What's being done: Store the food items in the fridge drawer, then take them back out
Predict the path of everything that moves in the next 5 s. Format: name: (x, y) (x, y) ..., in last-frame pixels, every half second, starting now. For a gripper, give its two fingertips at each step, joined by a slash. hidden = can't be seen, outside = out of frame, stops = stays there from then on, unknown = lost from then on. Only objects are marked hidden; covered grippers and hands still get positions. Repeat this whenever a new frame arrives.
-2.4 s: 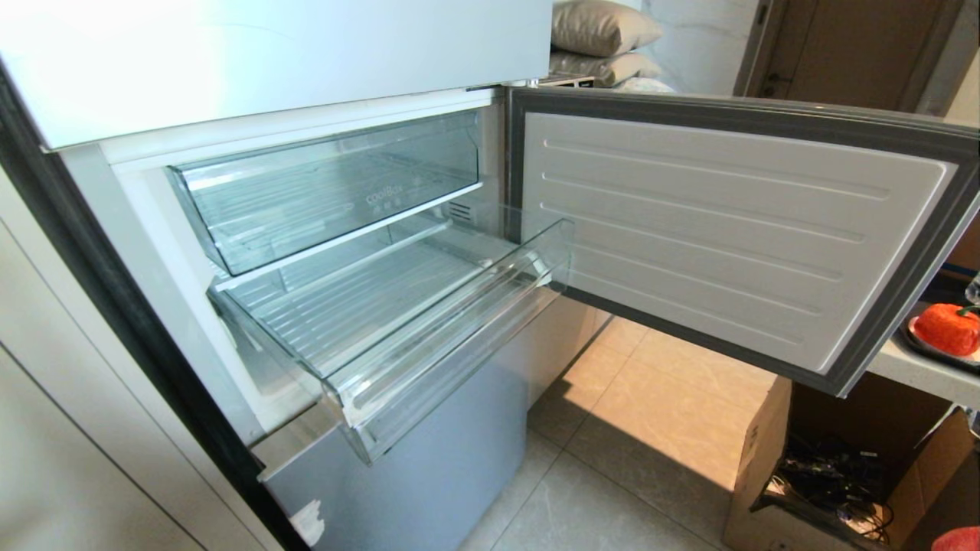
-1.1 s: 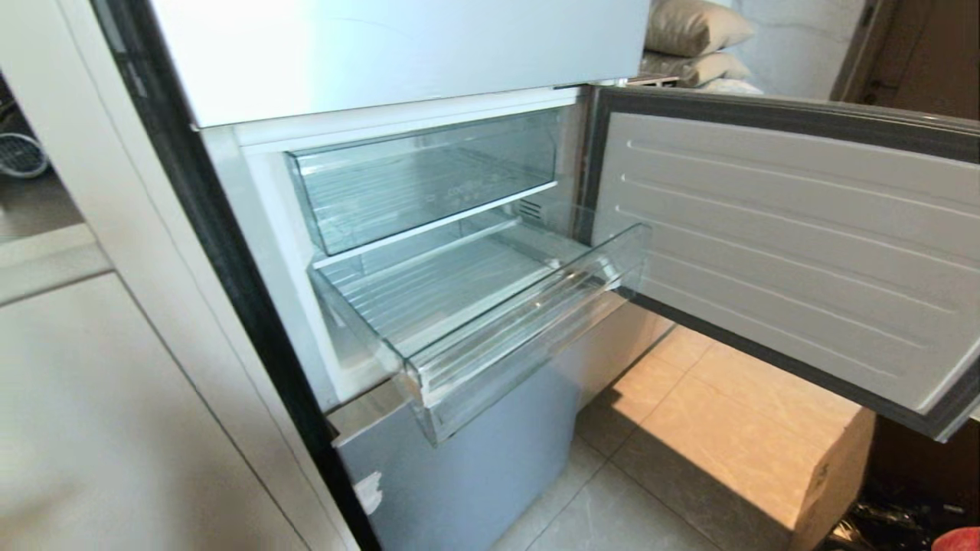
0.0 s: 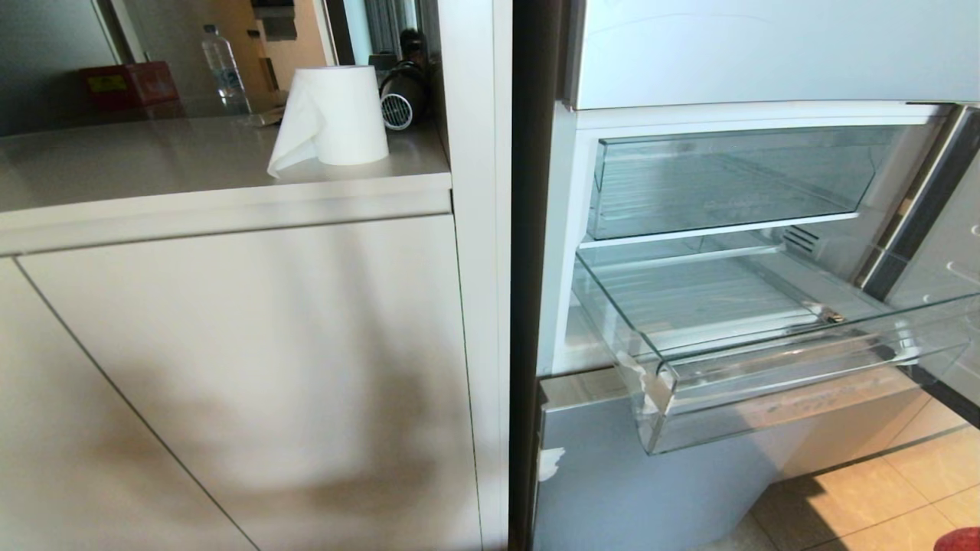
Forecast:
red apple: (963, 546) (963, 546) (963, 546) (963, 546) (972, 507) (960, 409) (894, 328) (798, 277) (756, 266) (738, 273) (721, 285)
robot's right gripper: outside outside outside outside outside outside (855, 301)/(899, 300) (773, 262)/(812, 265) (742, 262)/(778, 264) (726, 265)/(760, 267) (712, 279)/(746, 281)

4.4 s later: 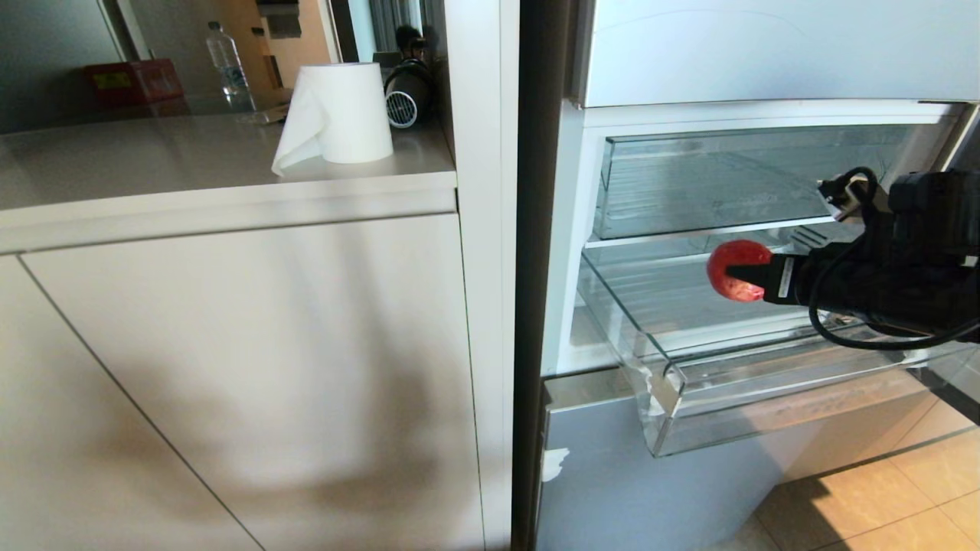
red apple: (741, 271) (725, 281) (701, 305) (676, 330) (661, 344) (658, 342) (665, 351) (585, 343) (465, 348) (344, 372) (302, 382)
clear plastic fridge drawer: (763, 324) (763, 324) (763, 324) (763, 324) (763, 324) (763, 324) (763, 324) (661, 311) (520, 307) (381, 321) (333, 328)
robot's right gripper: (729, 266)/(764, 269) (714, 277)/(748, 280) (703, 276)/(751, 280) (759, 237)/(817, 242) outside outside outside outside outside outside outside

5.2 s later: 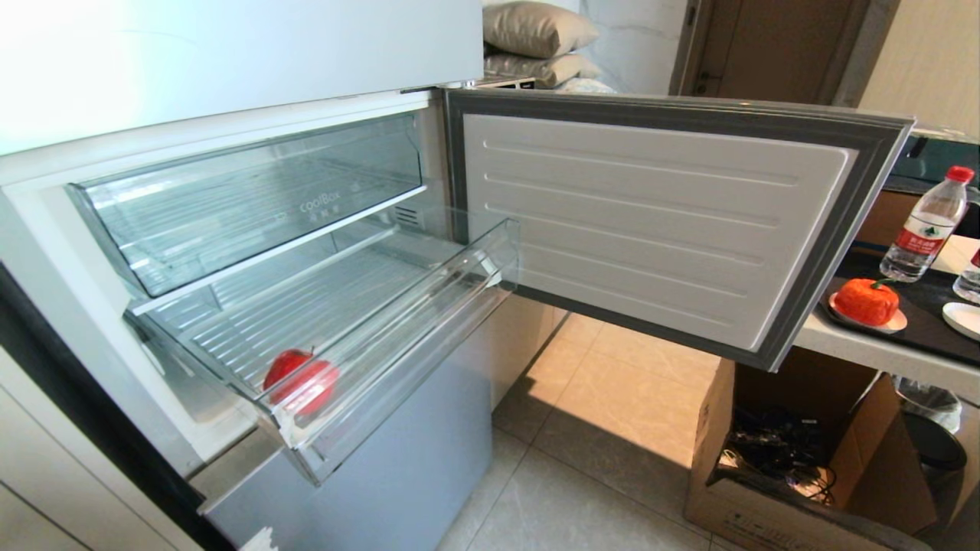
orange bell pepper: (868, 302) (868, 302) (868, 302) (868, 302) (868, 302) (868, 302) (868, 302) (869, 301) (874, 298) (883, 294) (956, 288)
robot's right gripper: outside outside outside (964, 323)/outside (931, 300)/outside (872, 287)/(940, 296) (849, 284)/(915, 291) (834, 289)/(898, 295) (839, 294)/(886, 299) (853, 287)/(898, 292) (940, 275)/outside

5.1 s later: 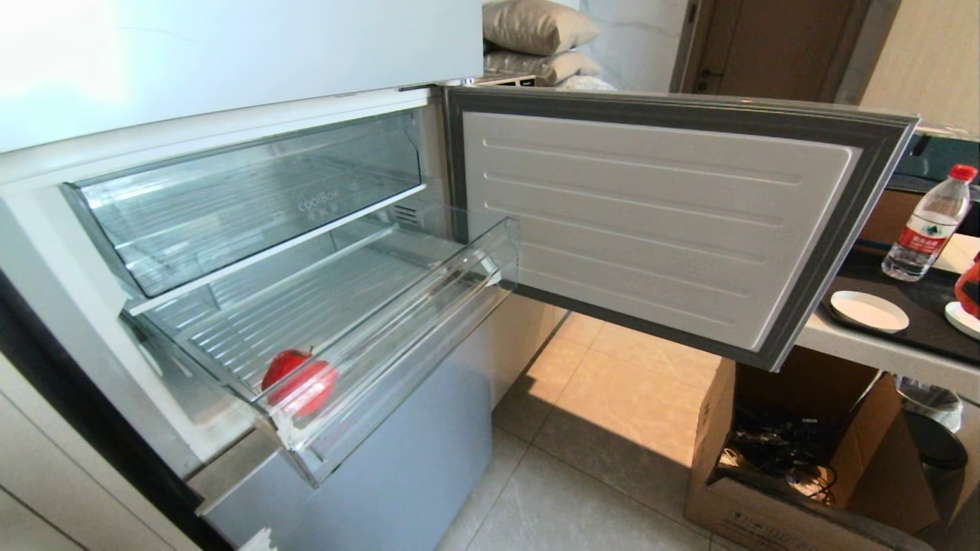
red apple: (300, 383) (300, 383) (300, 383) (300, 383) (300, 383) (401, 361) (506, 346) (583, 345) stops
orange bell pepper: (977, 289) (954, 494) hidden hidden hidden hidden hidden hidden (962, 401) (781, 285) (689, 269)
clear plastic fridge drawer: (332, 329) (332, 329) (332, 329) (332, 329) (332, 329) (445, 314) (567, 307) (658, 312) stops
robot's right gripper: (968, 283)/outside (933, 495)/outside outside outside outside outside outside outside (941, 402)/outside (731, 248)/(776, 243) (658, 250)/(697, 246)

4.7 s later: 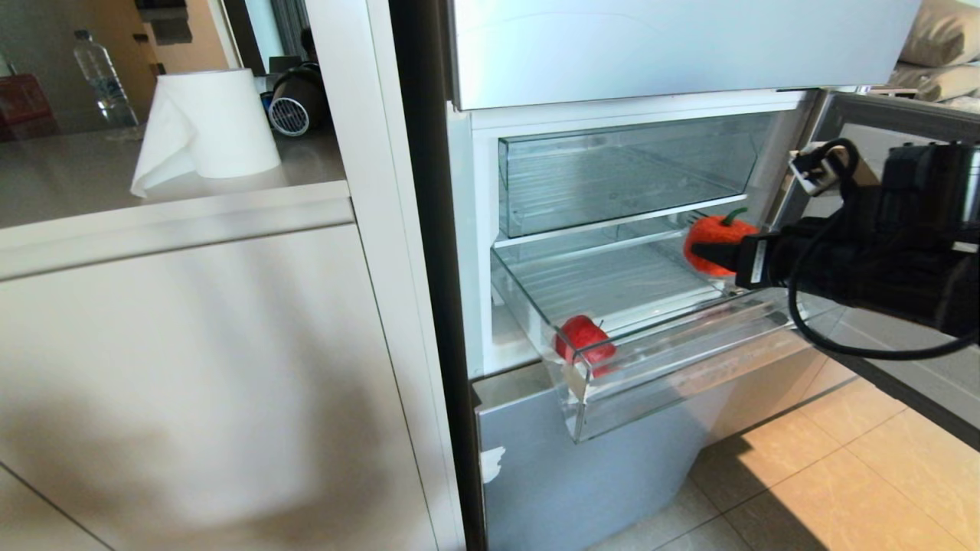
red apple: (585, 346) (585, 346) (585, 346) (585, 346) (585, 346) (567, 318) (539, 277) (529, 264) stops
orange bell pepper: (721, 246) (673, 281) (676, 314) (678, 318) (678, 318) (656, 302) (624, 277) (615, 268) (611, 265) stops
clear plastic fridge drawer: (660, 312) (660, 312) (660, 312) (660, 312) (660, 312) (645, 298) (625, 278) (620, 272) (617, 270) stops
robot's right gripper: (694, 243)/(737, 238) (647, 254)/(691, 249) (642, 252)/(696, 246) (772, 295)/(776, 295) (785, 407)/(786, 407) (679, 331)/(680, 331) (617, 282)/(618, 283) (629, 299)/(630, 299) (608, 299)/(609, 299) (600, 306)/(601, 306) (720, 299)/(721, 299)

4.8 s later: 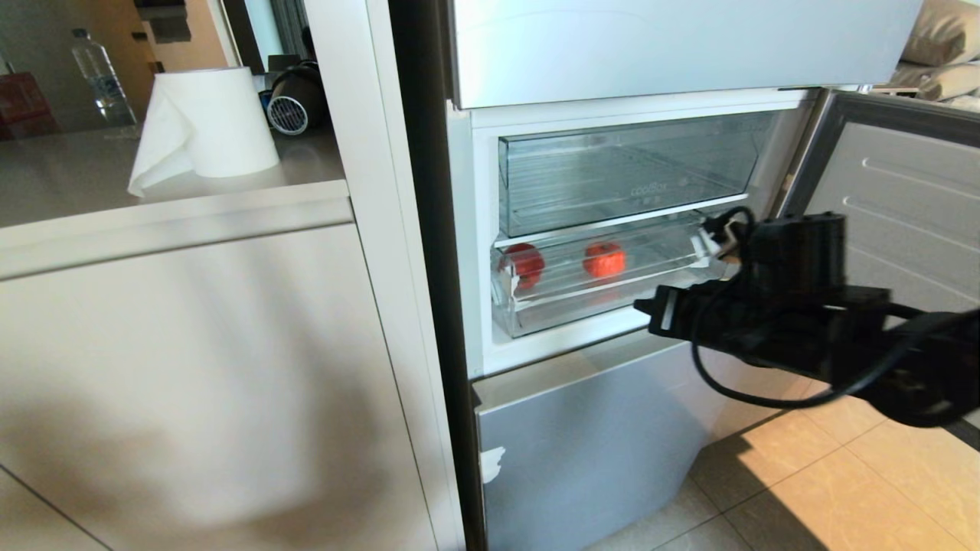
red apple: (521, 266) (524, 267) (527, 268) (530, 268) (433, 277) (343, 286) (317, 292) stops
orange bell pepper: (605, 260) (604, 261) (603, 262) (603, 262) (510, 263) (425, 264) (401, 266) stops
clear plastic fridge drawer: (612, 266) (612, 267) (611, 268) (611, 268) (506, 269) (410, 270) (384, 274) stops
robot's right gripper: (636, 301)/(637, 301) (933, 406)/(935, 406) outside outside outside outside outside outside outside outside outside

